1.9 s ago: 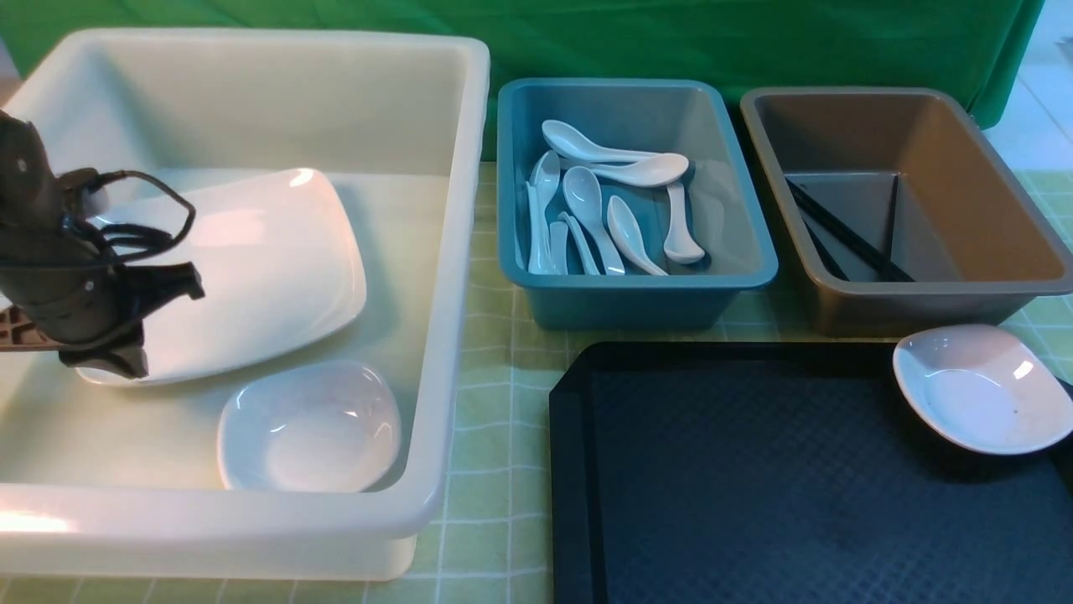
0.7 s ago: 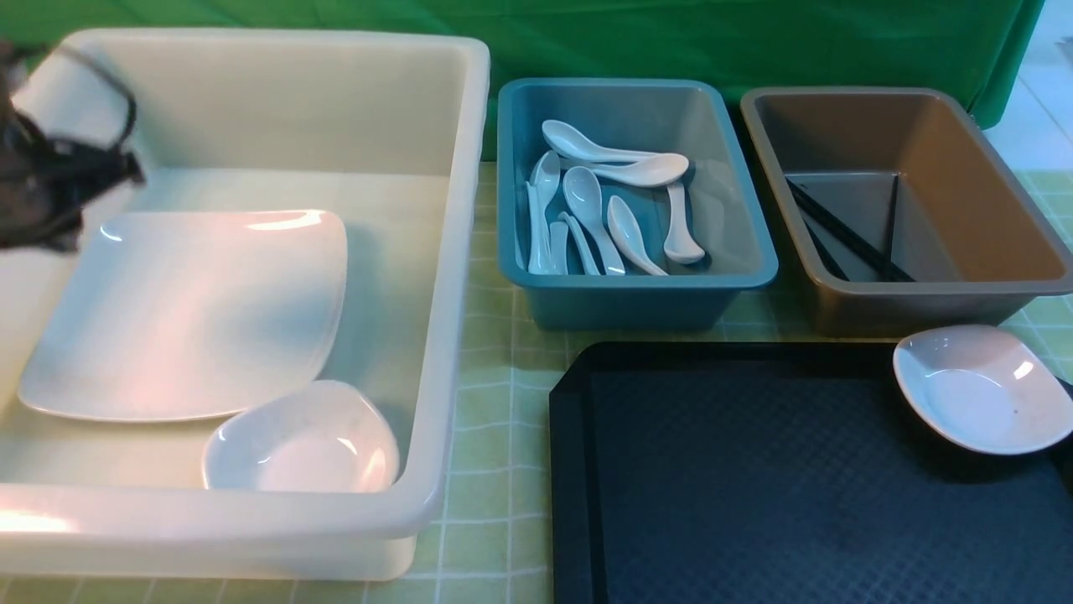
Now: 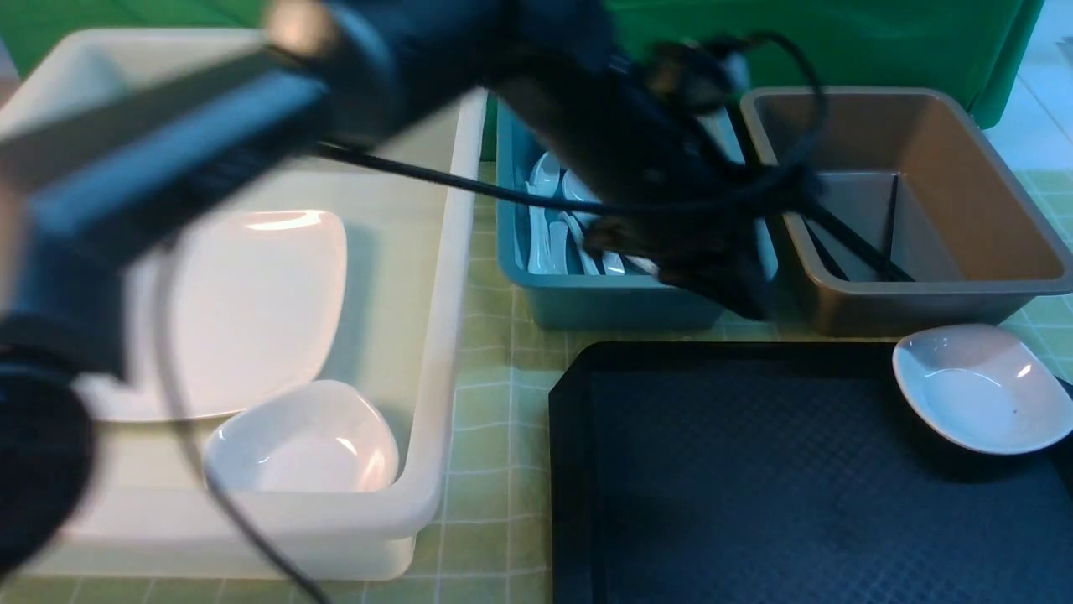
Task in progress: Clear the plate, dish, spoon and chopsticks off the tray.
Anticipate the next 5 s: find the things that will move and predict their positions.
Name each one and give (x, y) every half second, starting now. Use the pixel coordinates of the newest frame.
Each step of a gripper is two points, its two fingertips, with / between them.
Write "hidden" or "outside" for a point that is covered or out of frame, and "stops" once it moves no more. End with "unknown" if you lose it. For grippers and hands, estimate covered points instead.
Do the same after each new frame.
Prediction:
small white dish: (982, 389) (982, 389) (983, 389) (988, 373) (992, 292) (995, 211) (714, 250) (361, 320) (293, 400) (300, 434) (315, 439)
robot's left gripper: (756, 288)/(758, 288) (918, 416)/(967, 412) (916, 393)/(958, 380) (928, 419)/(968, 402) (947, 391)/(962, 384) (966, 266)/(970, 265) outside (201, 251)/(204, 250) (212, 379)/(215, 378) (215, 444)/(231, 436) (176, 421)/(246, 392)

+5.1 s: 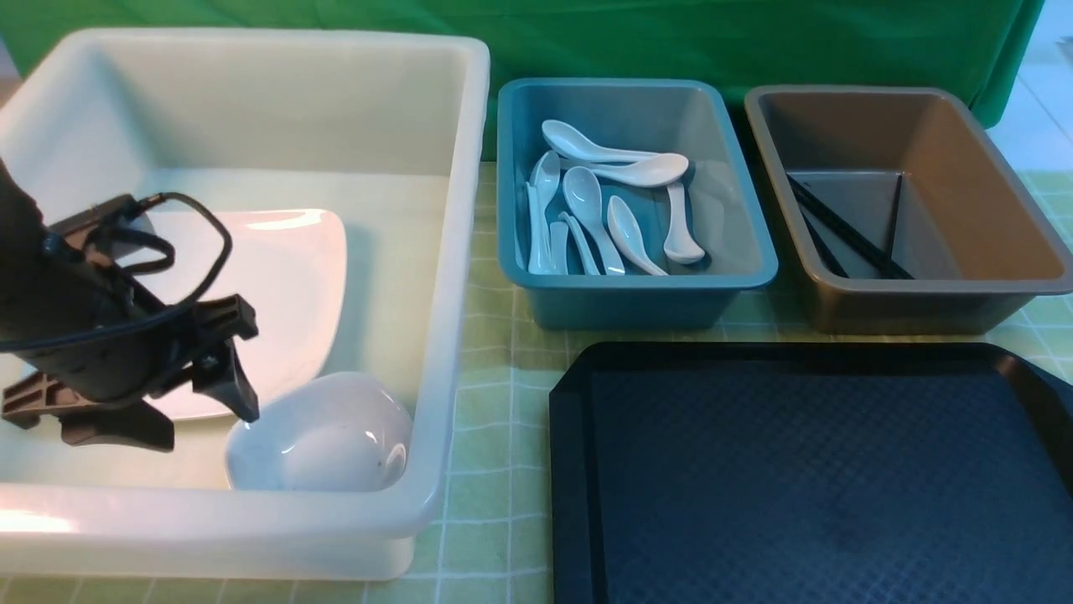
robot's left gripper: (176, 419)/(246, 392) (157, 280)/(159, 280) (72, 292)/(74, 292) (59, 281)/(60, 281) (58, 277)/(60, 277) (58, 277)/(60, 277) (37, 307)/(39, 307) outside outside outside (11, 536)/(13, 536)

